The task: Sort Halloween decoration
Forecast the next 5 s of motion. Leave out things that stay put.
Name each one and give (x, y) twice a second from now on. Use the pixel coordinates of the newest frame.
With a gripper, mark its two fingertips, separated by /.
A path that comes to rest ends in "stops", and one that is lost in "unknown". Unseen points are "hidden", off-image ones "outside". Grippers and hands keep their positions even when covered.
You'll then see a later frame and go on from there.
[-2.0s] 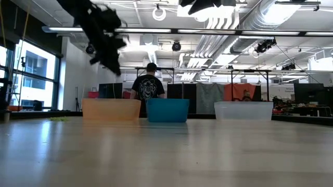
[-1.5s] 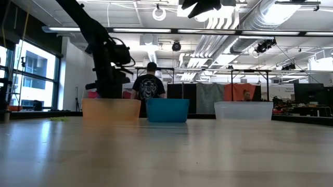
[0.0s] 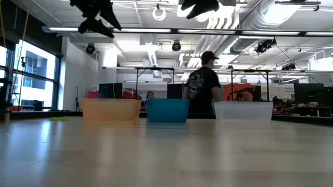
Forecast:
small green plastic decoration: (62, 119) (62, 119) (62, 119) (62, 119) (62, 119) (60, 119) (59, 118) (60, 119) (64, 119) (70, 119) (70, 119)
robot's left gripper: (114, 38)/(120, 31) (72, 85)/(80, 84) (70, 111)/(76, 111) (65, 113)/(71, 113) (64, 121)/(69, 122) (77, 112)/(77, 112) (81, 94)/(81, 94) (58, 115)/(65, 115) (62, 119)/(63, 119) (94, 81)/(94, 81) (74, 101)/(77, 100)
robot's right gripper: (182, 11)/(188, 19) (179, 7)/(184, 15) (179, 7)/(184, 15) (179, 8)/(185, 15) (179, 8)/(185, 16) (179, 8)/(185, 16) (180, 10)/(186, 17) (180, 9)/(186, 17) (177, 15)/(183, 22) stops

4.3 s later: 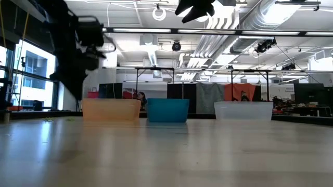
small green plastic decoration: (70, 119) (70, 119) (70, 119) (68, 119) (63, 119) hidden hidden hidden hidden hidden hidden
robot's left gripper: (78, 101)/(78, 101) (84, 86)/(85, 86) (68, 117)/(74, 116) (66, 123)/(70, 123) (78, 108)/(78, 108) (105, 67)/(105, 67) outside outside (136, 59)/(136, 59) (114, 107)/(114, 107) (112, 115)/(112, 115)
robot's right gripper: (177, 15)/(183, 22) (177, 15)/(183, 22) (177, 15)/(183, 22) (177, 15)/(184, 22) (177, 15)/(184, 22) (177, 15)/(183, 22) (170, 2)/(175, 12) outside/(173, 10) (171, 3)/(175, 14) (173, 6)/(177, 16) (173, 6)/(177, 17)

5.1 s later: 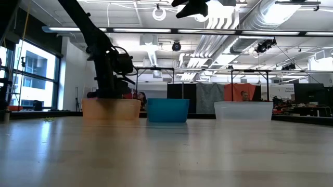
robot's left gripper: (111, 117)/(111, 117) (112, 112)/(115, 112) (110, 80)/(117, 78) (59, 98)/(67, 98) (41, 117)/(49, 118) (48, 120)/(50, 120) (88, 80)/(88, 80) outside outside (140, 3)/(140, 3) (115, 88)/(115, 88)
robot's right gripper: (173, 6)/(177, 17) (173, 7)/(178, 17) (173, 7)/(178, 18) (172, 12)/(176, 21) (168, 20)/(172, 29) (168, 20)/(173, 29) (169, 19)/(173, 28) outside/(178, 11) outside outside/(184, 6) (187, 0)/(190, 11)

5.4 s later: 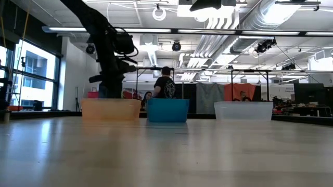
robot's left gripper: (118, 98)/(118, 98) (110, 111)/(111, 111) (107, 110)/(111, 110) (115, 84)/(122, 82) (139, 29)/(142, 22) outside outside outside outside outside (98, 15)/(98, 15)
robot's right gripper: (187, 0)/(190, 11) (190, 4)/(194, 15) (190, 4)/(194, 15) (190, 4)/(194, 15) (189, 3)/(193, 14) outside/(194, 8) outside (229, 3)/(229, 3) outside outside (230, 6)/(230, 6)

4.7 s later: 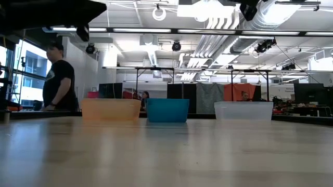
robot's left gripper: (107, 7)/(107, 7) (96, 19)/(96, 19) (97, 30)/(97, 30) (97, 34)/(97, 34) (97, 35)/(97, 35) (95, 42)/(95, 42) (86, 65)/(86, 65) (85, 47)/(85, 47) (84, 43)/(84, 43) stops
robot's right gripper: outside (230, 5)/(230, 5) outside (261, 2)/(261, 2) (270, 33)/(270, 33) (271, 48)/(271, 48) (272, 41)/(272, 41) (274, 34)/(274, 34) stops

